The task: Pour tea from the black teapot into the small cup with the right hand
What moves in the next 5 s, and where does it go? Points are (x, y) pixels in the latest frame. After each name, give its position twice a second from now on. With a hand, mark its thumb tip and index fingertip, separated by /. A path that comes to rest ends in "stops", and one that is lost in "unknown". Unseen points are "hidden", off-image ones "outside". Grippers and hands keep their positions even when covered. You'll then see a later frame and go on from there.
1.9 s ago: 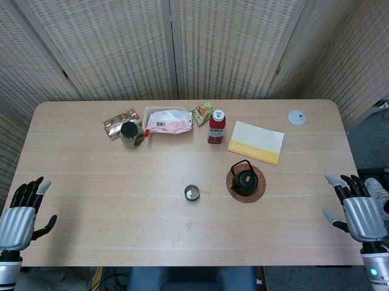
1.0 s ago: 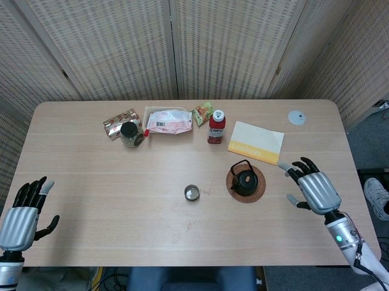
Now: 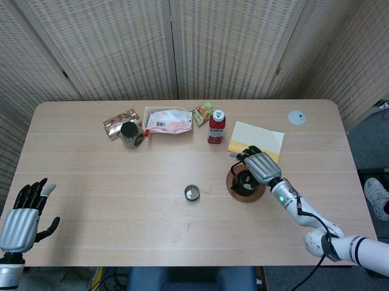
right hand: (245, 186)/(231, 155) (232, 182)/(217, 155) (230, 177)/(218, 155) (233, 178)/(221, 156) (235, 179)/(223, 157) (244, 190)/(230, 168) (253, 197)/(240, 178) (265, 205)/(249, 183) (263, 204)/(249, 186) (263, 205)/(249, 188) (264, 207)/(250, 190)

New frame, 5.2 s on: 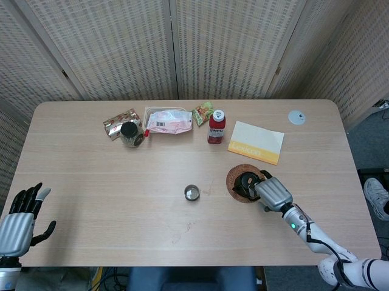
black teapot: (248, 185) (248, 185) (248, 185) (248, 185) (248, 185) (248, 185) (248, 186) (248, 186) (250, 190) (252, 192) (253, 191)
right hand: (265, 209)/(251, 191) (266, 210)/(251, 191) (265, 211)/(251, 193) (266, 214)/(251, 194) (267, 216)/(253, 195) (265, 214)/(255, 198) (260, 209)/(254, 195) (254, 202)/(251, 190) (247, 200)/(253, 189) (248, 199)/(257, 188) (248, 198)/(258, 189)

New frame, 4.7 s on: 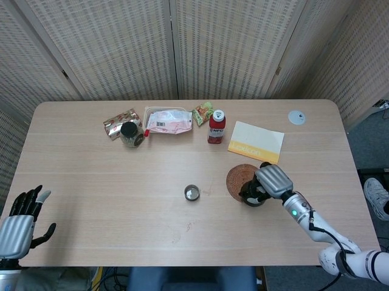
black teapot: (253, 191) (253, 192) (253, 189) (254, 188) (247, 184) (232, 180) (216, 177) (208, 177) (205, 174) (204, 172) (203, 170)
left hand: (54, 224)/(50, 192) (55, 224)/(50, 191) (55, 224)/(50, 191) (55, 224)/(51, 191) (55, 225)/(51, 192) (52, 227)/(47, 194) (48, 228)/(42, 196) (45, 231)/(38, 198) (44, 232)/(36, 200) (42, 234)/(34, 202) (41, 235)/(32, 203)
right hand: (249, 199)/(258, 189) (248, 197)/(258, 189) (248, 191)/(258, 188) (248, 188)/(257, 186) (240, 185)/(248, 182) (223, 182)/(229, 177) (206, 180)/(209, 174) (199, 183)/(199, 175) (194, 185)/(192, 176) (192, 186)/(189, 176) (190, 188)/(188, 176)

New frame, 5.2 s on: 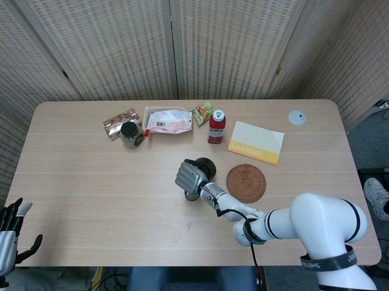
black teapot: (202, 170) (202, 169) (203, 168) (202, 168) (205, 171) (215, 174) (235, 173) (253, 177) (252, 180) stops
left hand: (41, 236)/(32, 203) (40, 236)/(30, 204) (40, 236)/(30, 204) (39, 236)/(29, 204) (39, 236)/(29, 204) (45, 234)/(37, 202) (53, 232)/(48, 199) (58, 232)/(53, 199) stops
right hand: (190, 189)/(188, 176) (190, 189)/(188, 176) (191, 189)/(189, 176) (191, 189)/(188, 176) (192, 188)/(190, 176) (204, 182)/(204, 174) (227, 173)/(233, 168) (245, 177)/(252, 172) (244, 181)/(251, 175) (246, 190)/(250, 177) (244, 192)/(247, 179)

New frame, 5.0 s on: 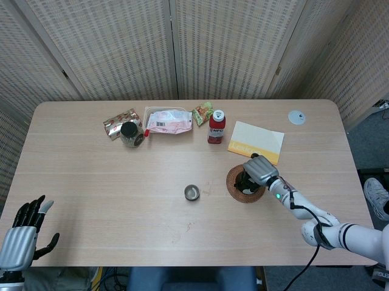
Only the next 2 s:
right hand: (244, 192)/(247, 179) (243, 192)/(247, 178) (243, 193)/(242, 173) (243, 190)/(235, 161) (261, 183)/(248, 148)

